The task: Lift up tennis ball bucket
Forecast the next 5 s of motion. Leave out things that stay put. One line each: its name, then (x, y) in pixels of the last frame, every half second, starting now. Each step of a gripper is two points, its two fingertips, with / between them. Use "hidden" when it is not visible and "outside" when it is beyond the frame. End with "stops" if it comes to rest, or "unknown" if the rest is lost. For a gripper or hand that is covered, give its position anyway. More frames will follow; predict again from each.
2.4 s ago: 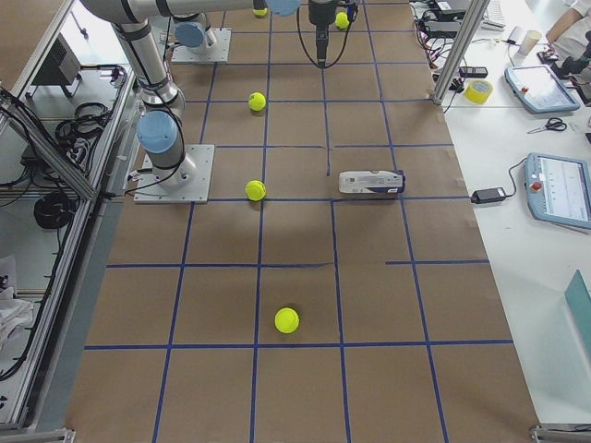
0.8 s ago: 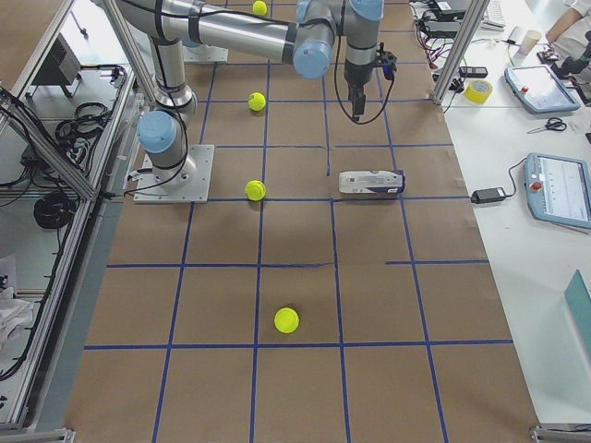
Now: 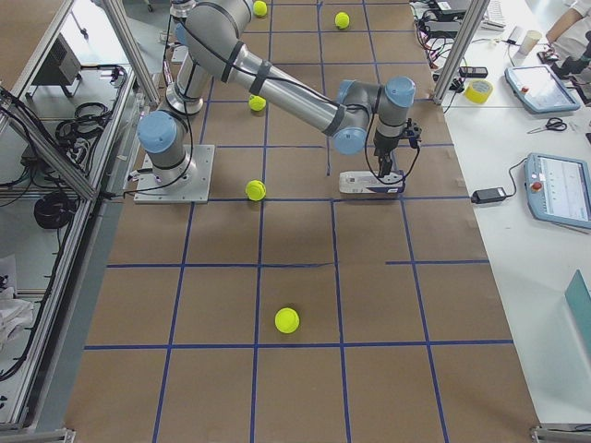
white and blue tennis ball can: (371, 182) (370, 181) (370, 181) (369, 181) (369, 181) (369, 180) (371, 178) (373, 171) (371, 134) (359, 107) (348, 85)
robot's right gripper: (377, 157)/(380, 178) (374, 165)/(379, 185) (371, 168)/(375, 188) (368, 171)/(372, 191) (366, 173)/(371, 193) (366, 174)/(371, 193) (367, 176)/(371, 193) (371, 168)/(375, 185) (368, 131)/(375, 147) (351, 96)/(363, 108) (341, 83)/(358, 89)

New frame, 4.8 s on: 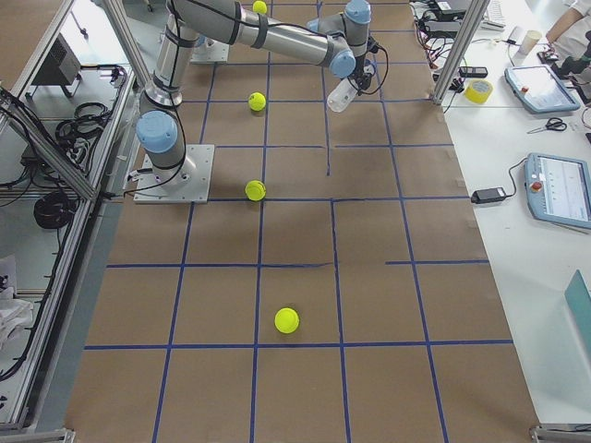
white and blue tennis ball can: (351, 88) (340, 80) (331, 77) stops
robot's left gripper: outside outside outside outside outside outside outside outside/(328, 2) (333, 22)/(337, 24) (336, 41)/(339, 41) (332, 53)/(335, 53)
robot's right gripper: (344, 86)/(359, 94) (334, 77)/(351, 79) (321, 75)/(338, 75) (321, 78)/(337, 76) (318, 79)/(338, 77) (320, 73)/(340, 72) (329, 60)/(350, 62) (335, 54)/(357, 62) (330, 51)/(349, 63) (321, 51)/(333, 68) (316, 55)/(322, 74)

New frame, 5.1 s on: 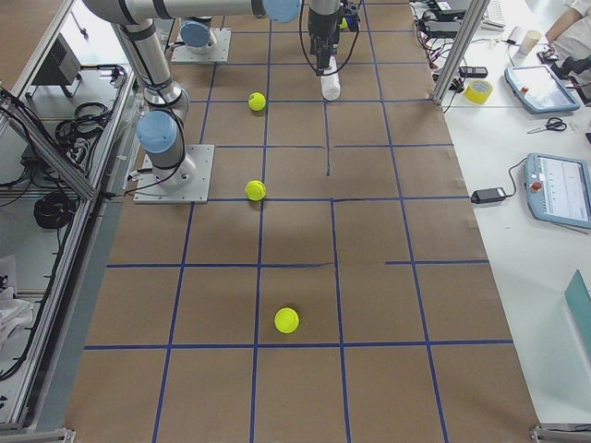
white and blue tennis ball can: (330, 78) (330, 78) (331, 78) (331, 78) (336, 68) (342, 57) (347, 45) (350, 47) (353, 50) stops
robot's left gripper: (331, 55)/(335, 54) (328, 59)/(332, 58) (327, 60)/(331, 60) (331, 58)/(332, 58) (342, 42)/(343, 42) (352, 29)/(352, 29) (356, 23)/(356, 24) (358, 26)/(358, 26) (360, 34)/(360, 34) (359, 33)/(360, 39) (357, 19)/(359, 33)
robot's right gripper: (314, 55)/(320, 75) (313, 57)/(318, 76) (314, 58)/(319, 78) (312, 62)/(317, 82) (315, 51)/(314, 71) (331, 51)/(330, 70) (336, 43)/(337, 62) (346, 42)/(348, 61) (347, 48)/(349, 66) (335, 45)/(336, 64) (326, 43)/(327, 61)

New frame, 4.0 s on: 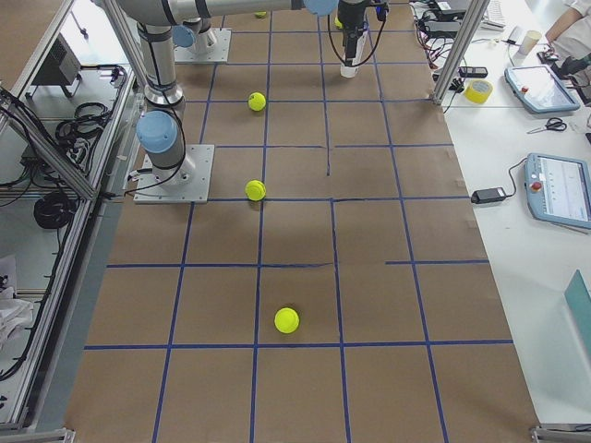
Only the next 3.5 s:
robot's left gripper: (360, 34)/(360, 34) (359, 32)/(360, 39) (357, 19)/(358, 32) outside/(350, 8) outside outside outside outside
robot's right gripper: (346, 47)/(348, 66) (335, 45)/(336, 64) (326, 42)/(326, 61) stops

